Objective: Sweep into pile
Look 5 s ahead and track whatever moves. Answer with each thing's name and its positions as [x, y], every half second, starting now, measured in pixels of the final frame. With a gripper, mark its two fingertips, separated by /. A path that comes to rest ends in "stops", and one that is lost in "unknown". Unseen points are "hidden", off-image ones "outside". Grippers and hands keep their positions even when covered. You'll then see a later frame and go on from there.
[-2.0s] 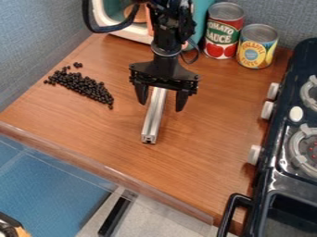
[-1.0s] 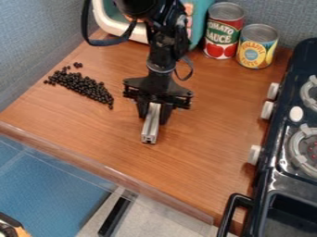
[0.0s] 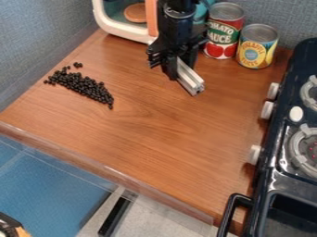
silver aluminum bar: [178, 68] [156, 53] [136, 44] [114, 39] [98, 40] [93, 43] [94, 45] [97, 47] [99, 54] [102, 59] [105, 65]
black robot gripper: [172, 79]/[189, 70] [158, 65]/[164, 55] [141, 55]/[144, 47] [120, 48]/[121, 40] [105, 49]/[105, 41] [99, 52]/[100, 43] [99, 53]/[100, 46] [101, 55]/[103, 47] [104, 63]/[105, 54] [106, 68]/[107, 60] [108, 74]/[110, 65]

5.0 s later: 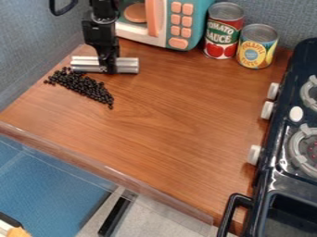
silver aluminum bar: [105, 65] [107, 66] [108, 57] [102, 51] [95, 56] [93, 58] [92, 59] [94, 65] [101, 73] [105, 78] [109, 68]
black beans: [82, 86] [82, 86] [82, 87] [82, 87] [82, 87] [82, 87] [82, 87] [81, 87] [81, 89] [81, 93] [82, 95]
black robot gripper: [108, 74]/[110, 65] [110, 75]/[112, 67] [112, 67]/[114, 58] [105, 60]/[107, 52] [99, 66]/[101, 57] [97, 67]/[99, 59] [96, 68]/[98, 60] [98, 75]/[100, 67] [105, 84]/[107, 75] [110, 89]/[112, 80] [113, 79]/[115, 70]

